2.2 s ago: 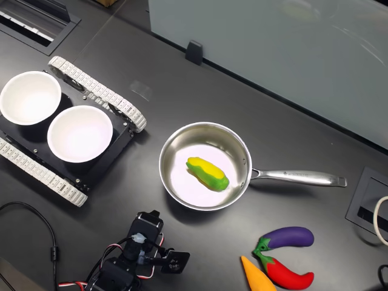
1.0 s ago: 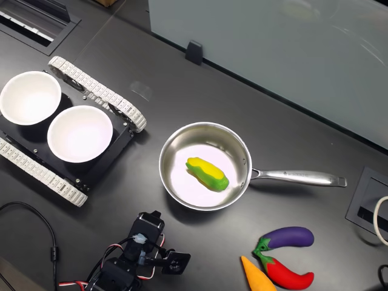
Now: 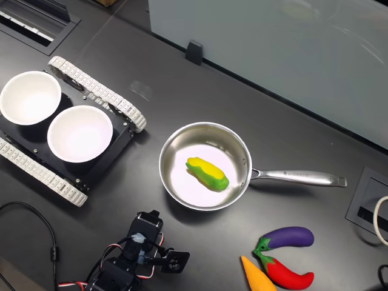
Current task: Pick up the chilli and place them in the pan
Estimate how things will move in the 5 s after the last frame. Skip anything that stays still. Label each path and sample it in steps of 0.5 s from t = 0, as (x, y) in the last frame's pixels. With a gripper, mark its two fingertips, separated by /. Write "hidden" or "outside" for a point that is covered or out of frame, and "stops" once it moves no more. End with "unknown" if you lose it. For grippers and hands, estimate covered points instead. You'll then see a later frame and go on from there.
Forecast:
black robot gripper: (156, 212)/(155, 216) (156, 214)/(155, 218) (157, 216)/(156, 220) (166, 216)/(164, 220) (179, 219)/(177, 222) (197, 226)/(193, 229) (223, 243)/(219, 246) (250, 260)/(245, 263) (272, 279)/(267, 282) (291, 285)/(280, 290) (308, 279)/(283, 290)

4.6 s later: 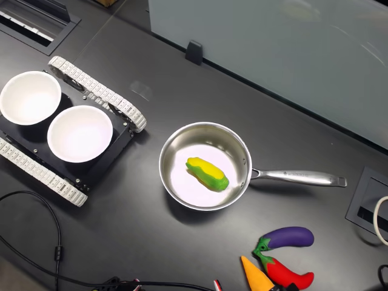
red toy chilli: (284, 273) (284, 273) (284, 273) (284, 273) (285, 273) (286, 272) (285, 275) (279, 283) (305, 281) (328, 264) (317, 225)
black robot gripper: (295, 285)/(283, 290) (311, 277)/(284, 290) (310, 273)/(279, 290) (296, 258)/(276, 287) (293, 259)/(276, 287) (290, 261)/(277, 286) (286, 267)/(277, 285) (283, 276)/(275, 289) (311, 278)/(302, 287) (333, 261)/(322, 270) (318, 221)/(309, 232)

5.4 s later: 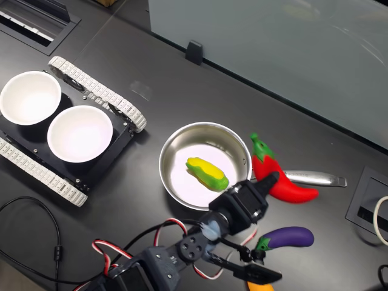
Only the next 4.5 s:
red toy chilli: (278, 177) (243, 162) (216, 153) (217, 164) (218, 176) (219, 185) stops
black robot gripper: (278, 173)/(271, 186) (244, 159)/(239, 171) (216, 147)/(213, 161) (212, 146)/(209, 167) (209, 146)/(205, 173) (205, 146)/(200, 179) (188, 162)/(184, 192) (163, 188)/(161, 208) (155, 202)/(153, 212) (155, 209)/(153, 213)

